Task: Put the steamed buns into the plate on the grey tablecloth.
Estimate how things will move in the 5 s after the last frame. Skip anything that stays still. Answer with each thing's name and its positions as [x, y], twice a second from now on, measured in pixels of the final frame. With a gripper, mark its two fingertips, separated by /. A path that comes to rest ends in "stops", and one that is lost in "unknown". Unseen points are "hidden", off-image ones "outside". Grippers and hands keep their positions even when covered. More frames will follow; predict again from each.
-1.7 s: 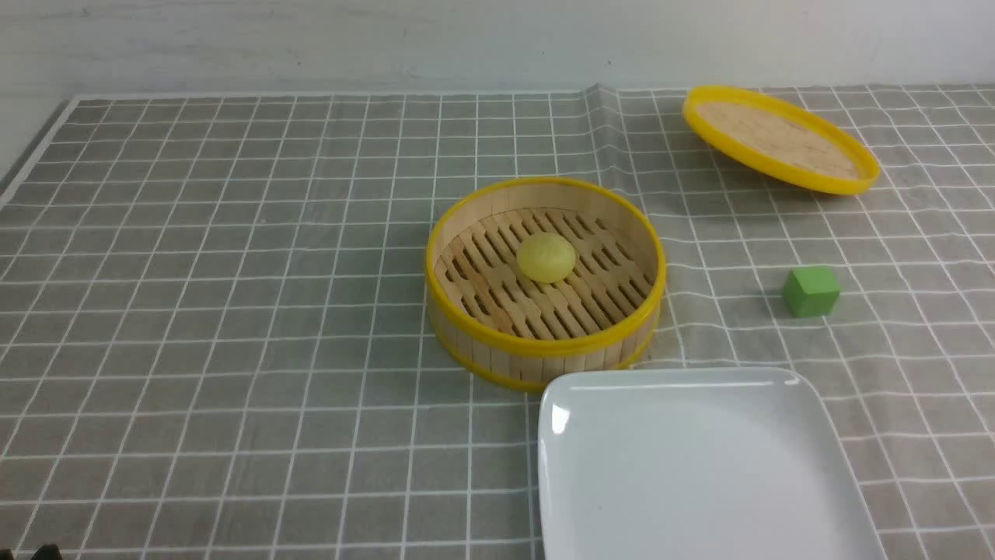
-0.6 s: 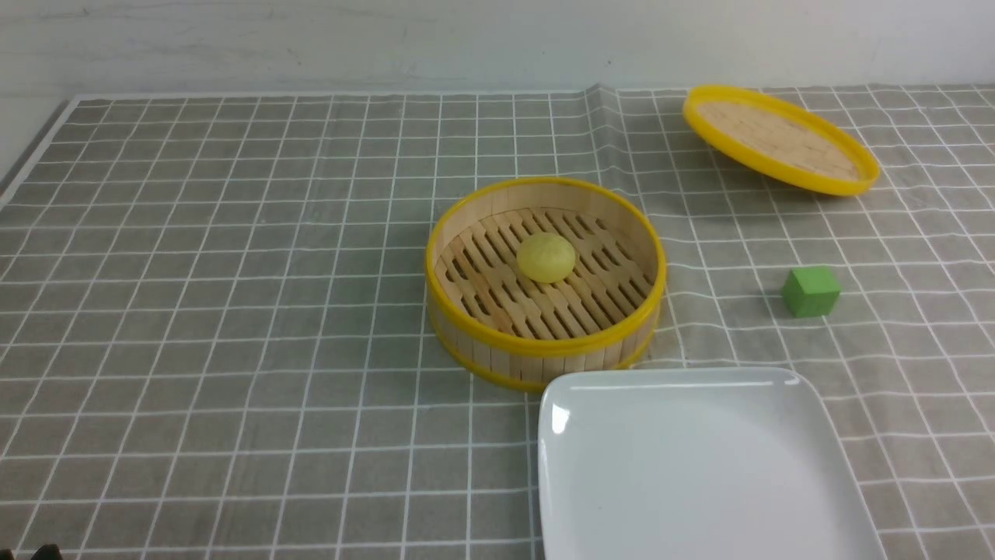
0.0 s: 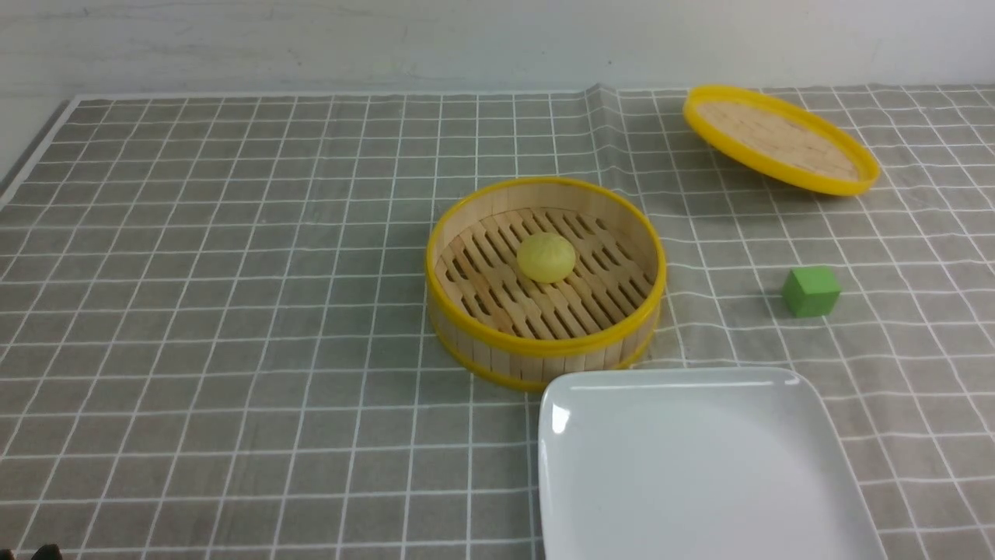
yellow steamed bun: [546, 257] [546, 257] [546, 257] [546, 257] [546, 257] [546, 257] [588, 225] [636, 188] [733, 327] [701, 468] [715, 481]
robot's right gripper: outside outside outside [731, 381]/[734, 381] [624, 242]/[631, 240] [545, 224]/[568, 217] [534, 261]/[566, 250] [624, 181]/[627, 180] [719, 402]/[723, 400] [669, 455]/[707, 446] [787, 342]/[795, 338]

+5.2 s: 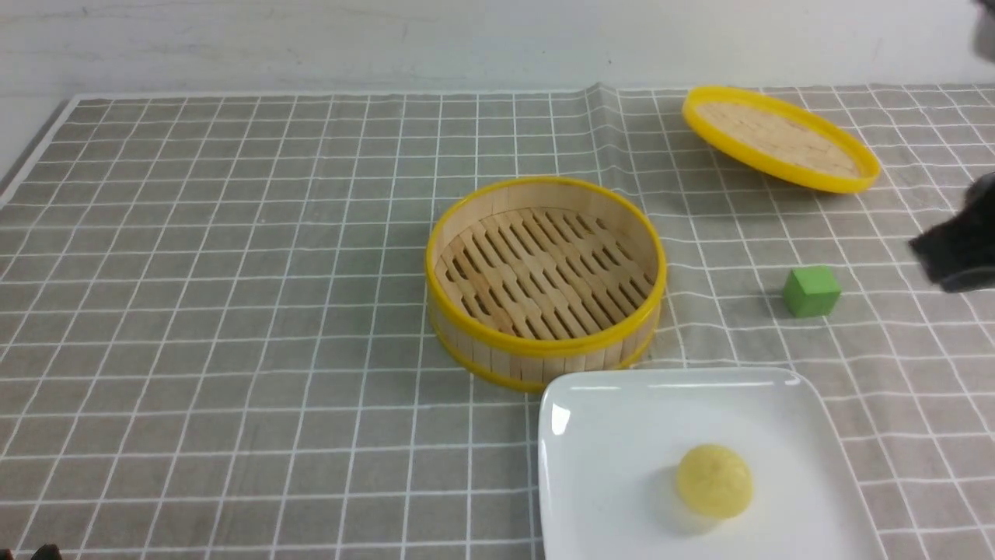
robot's right gripper: [925, 274]/[925, 274] outside outside outside outside outside outside outside outside stops

